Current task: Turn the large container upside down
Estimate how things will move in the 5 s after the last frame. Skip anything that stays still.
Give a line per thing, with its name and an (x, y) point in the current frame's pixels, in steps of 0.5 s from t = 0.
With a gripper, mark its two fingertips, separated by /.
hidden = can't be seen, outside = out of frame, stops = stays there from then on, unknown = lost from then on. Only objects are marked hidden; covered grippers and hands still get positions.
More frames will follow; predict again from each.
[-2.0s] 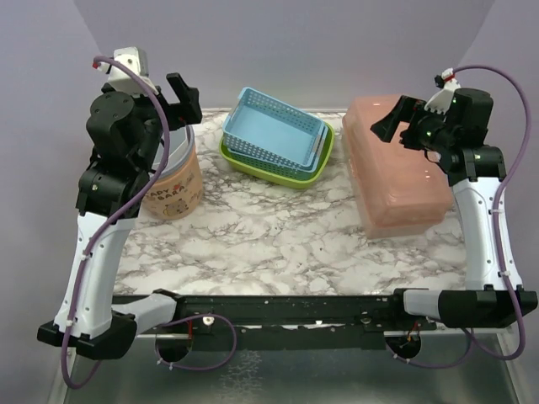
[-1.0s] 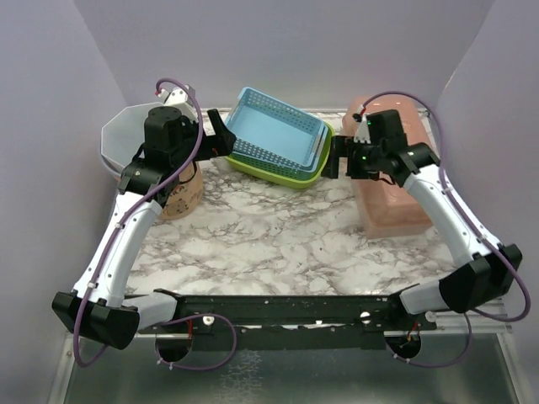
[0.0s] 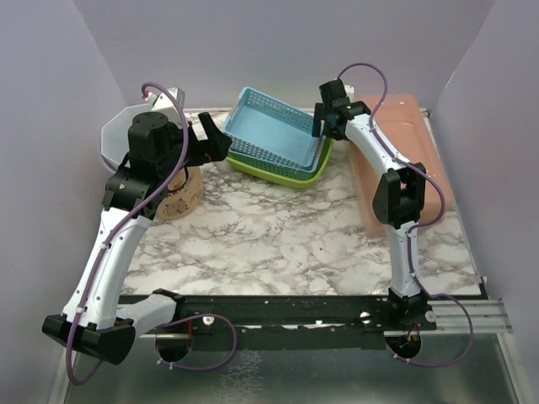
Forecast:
large translucent pink container: (398, 164) (407, 164) (412, 164) (416, 165) (418, 165) (420, 165) (420, 164) (420, 162) (419, 157) (418, 148) (418, 141)
robot's left gripper: (200, 143)/(230, 139) (202, 145)/(232, 140) (204, 146)/(234, 142) (206, 149)/(236, 146) (203, 152)/(233, 149) (282, 149)/(309, 154) (354, 180)/(381, 185) (364, 180)/(390, 181) (369, 163)/(390, 160) (374, 164)/(392, 160) (374, 171)/(392, 166)
robot's right gripper: (322, 135)/(349, 139) (338, 144)/(367, 145) (334, 183)/(364, 186) (350, 187)/(380, 194) (354, 164)/(383, 173) (400, 201)/(424, 226) (410, 198)/(434, 225) (416, 184)/(438, 211) (406, 180)/(426, 204) (402, 174)/(422, 197) (404, 164)/(423, 187)

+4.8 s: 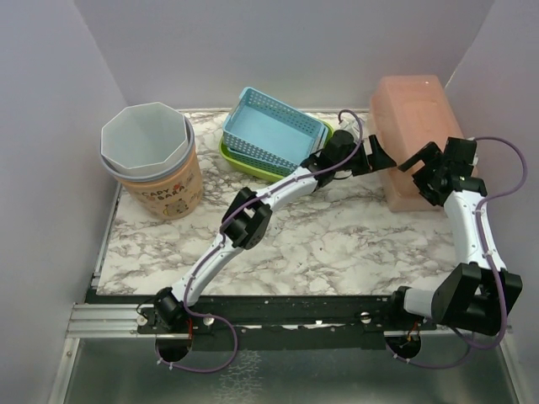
large translucent pink container: (418, 142) (418, 140) (420, 139) (424, 138) (427, 138) (430, 137) stops
robot's left gripper: (375, 167)/(393, 162) (364, 179)/(384, 175) (307, 145)/(335, 145) (259, 173)/(289, 172) (256, 177)/(286, 176) (255, 177)/(285, 176) (254, 176)/(284, 175) (250, 178)/(280, 178) (247, 176)/(278, 174) (240, 184)/(270, 181) (238, 183)/(269, 180)
robot's right gripper: (403, 168)/(422, 191) (409, 157)/(430, 179) (364, 124)/(390, 136) (352, 113)/(377, 122) (355, 124)/(380, 131) (355, 136)/(381, 142) (357, 169)/(385, 173) (368, 170)/(396, 177) (341, 153)/(363, 165) (315, 144)/(325, 155) (305, 142)/(314, 152)

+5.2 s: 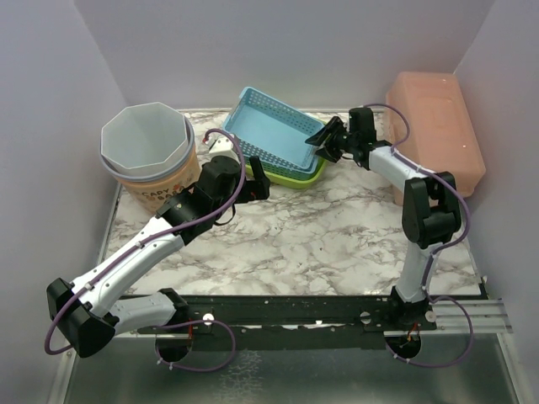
blue perforated basket: (274, 130) (272, 129) (268, 128) (266, 127) (261, 126) (262, 125) (268, 125) (274, 124) (282, 142) stops
robot's left gripper: (238, 184)/(268, 181) (238, 184)/(269, 181) (238, 186)/(268, 183) (240, 189)/(270, 185) (244, 191)/(274, 188) (246, 193)/(275, 190) stops
robot's right gripper: (307, 142)/(316, 152) (304, 143)/(312, 153) (303, 139)/(309, 148) (301, 134)/(309, 145) (294, 135)/(298, 145) (293, 135)/(296, 148) (290, 136)/(291, 141) (303, 127)/(303, 129) (317, 160)/(317, 163) (316, 152)/(316, 160) (315, 143)/(315, 150)

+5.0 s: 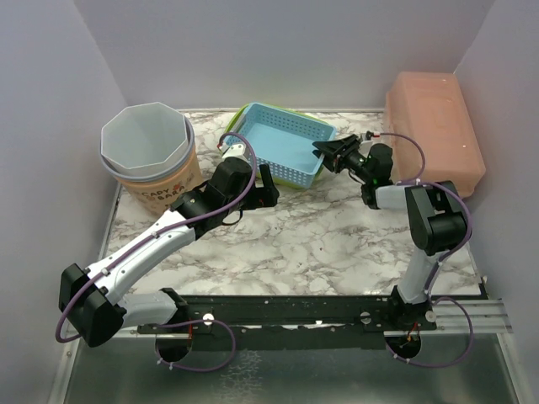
blue perforated basket: (281, 145) (288, 143) (300, 138) (313, 156) (322, 189) (328, 204) (333, 200) (334, 197) (328, 189) (313, 198) (300, 215)
robot's left gripper: (248, 196)/(277, 193) (247, 194)/(277, 191) (239, 189)/(269, 184) (233, 188)/(262, 182) (229, 187)/(259, 179) (215, 186)/(242, 173) (216, 186)/(244, 174) (218, 187)/(247, 176) (219, 188)/(248, 177) (215, 186)/(245, 177) (210, 186)/(240, 176)
robot's right gripper: (315, 143)/(315, 150) (316, 144)/(316, 146) (327, 137)/(328, 139) (343, 147)/(345, 147) (353, 203)/(355, 200) (355, 218)/(357, 215) (361, 216)/(363, 212) (364, 213)/(366, 210) (351, 217)/(353, 214) (330, 231)/(331, 227) (304, 263)/(303, 259)

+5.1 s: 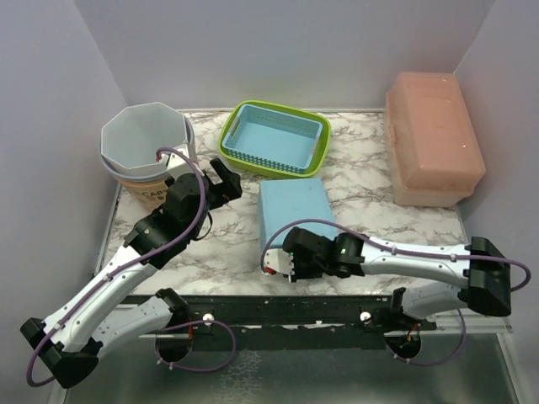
blue perforated basket: (297, 219) (295, 220) (291, 225) (293, 222) (285, 223) (285, 223) (288, 223) (292, 224) (298, 226) (306, 230) (306, 231)
robot's left gripper: (208, 186)/(237, 175) (202, 186)/(232, 175) (202, 186)/(232, 175) (209, 188)/(239, 178) (214, 189)/(244, 180) (227, 196)/(256, 190) (237, 222)/(265, 221) (253, 239)/(270, 239) (285, 259)/(296, 263) (273, 239)/(301, 246) (260, 186)/(288, 190)
robot's right gripper: (301, 268)/(301, 265) (300, 282)/(300, 268) (295, 287)/(296, 260) (288, 281)/(294, 255) (287, 262)/(308, 235) (296, 212)/(326, 210) (300, 209)/(320, 216) (301, 214)/(322, 217) (310, 209)/(337, 210) (342, 208)/(370, 223) (343, 231)/(365, 249)

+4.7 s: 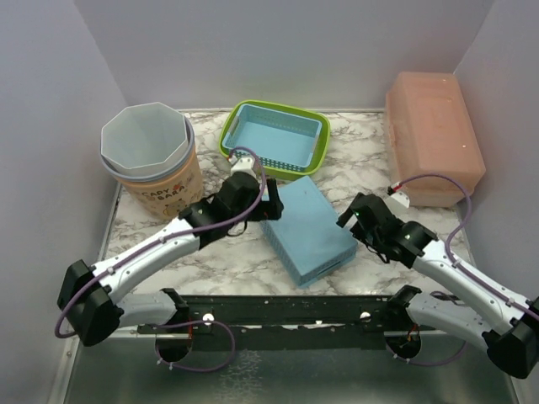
blue perforated basket: (308, 231) (305, 231) (302, 231) (299, 231) (298, 235) (301, 240) (314, 243) (324, 248) (325, 248) (325, 248) (335, 249)
robot's left gripper: (255, 207)/(284, 208) (261, 193)/(288, 200) (270, 207)/(289, 214) (258, 202)/(284, 209) (257, 207)/(280, 214) (255, 230)/(275, 235) (270, 248)/(290, 253) (276, 252)/(296, 253) (264, 238)/(287, 238) (210, 211)/(240, 204) (188, 215)/(219, 205)
robot's right gripper: (342, 216)/(367, 234) (337, 241)/(356, 258) (330, 231)/(350, 249) (328, 222)/(349, 241) (327, 231)/(347, 249) (325, 226)/(350, 241) (337, 223)/(366, 235) (344, 222)/(374, 232) (325, 212)/(354, 222) (274, 226)/(306, 226) (276, 251)/(306, 244)

